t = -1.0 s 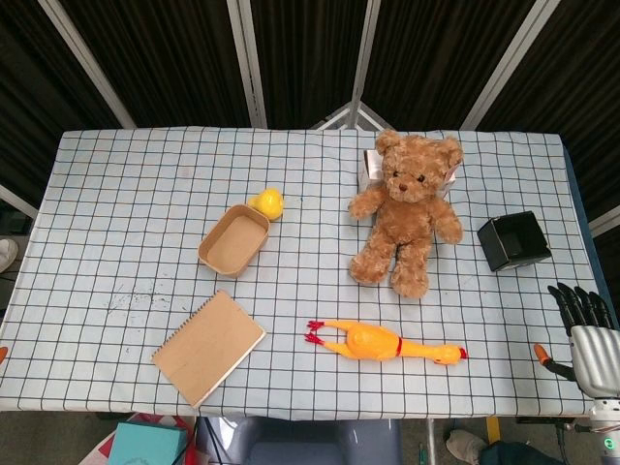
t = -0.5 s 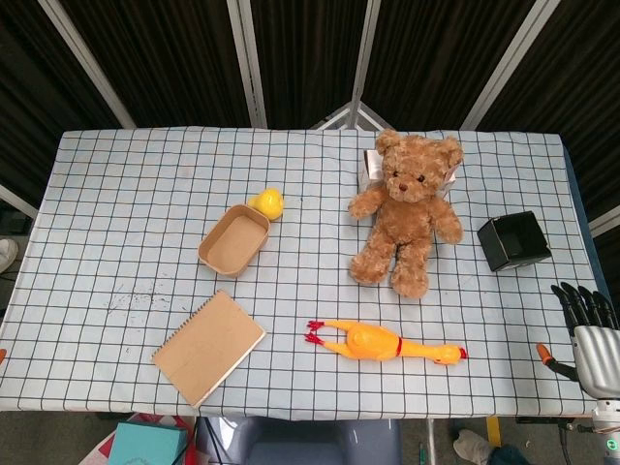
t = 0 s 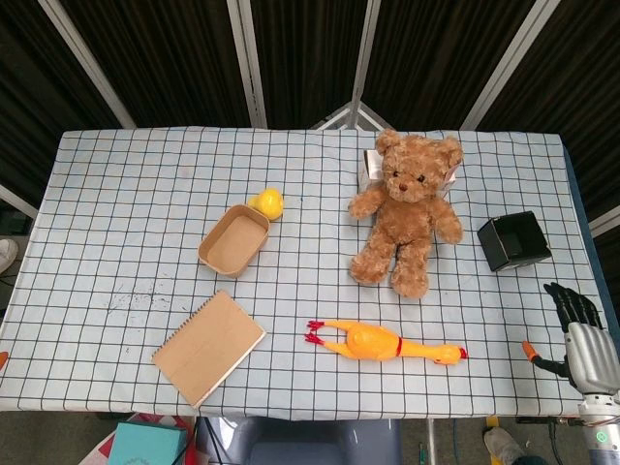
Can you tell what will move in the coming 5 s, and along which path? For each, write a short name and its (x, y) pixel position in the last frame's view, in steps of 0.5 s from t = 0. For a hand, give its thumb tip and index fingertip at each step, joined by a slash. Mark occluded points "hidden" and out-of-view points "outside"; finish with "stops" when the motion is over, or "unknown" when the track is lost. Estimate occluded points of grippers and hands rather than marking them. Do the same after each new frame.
right robot hand: (525, 343)/(544, 286) (507, 300)/(532, 263) (485, 263)/(506, 235) (460, 244)/(476, 223) (446, 237)/(462, 222) (446, 233)/(463, 224) (447, 232)/(462, 225) stops

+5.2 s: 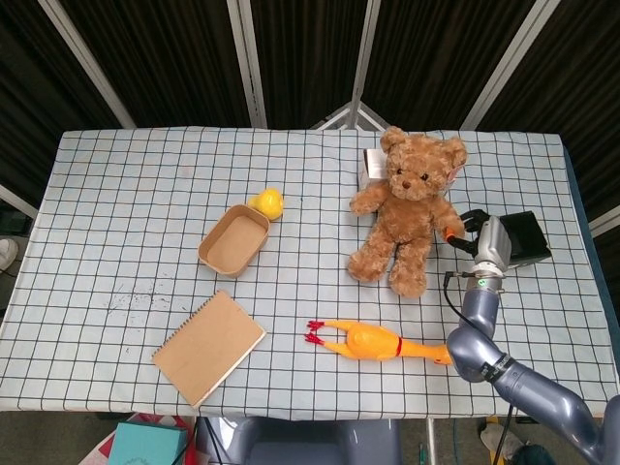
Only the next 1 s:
right robot hand: (447, 229)/(461, 221) (443, 233)/(457, 218) (466, 270)/(490, 248)

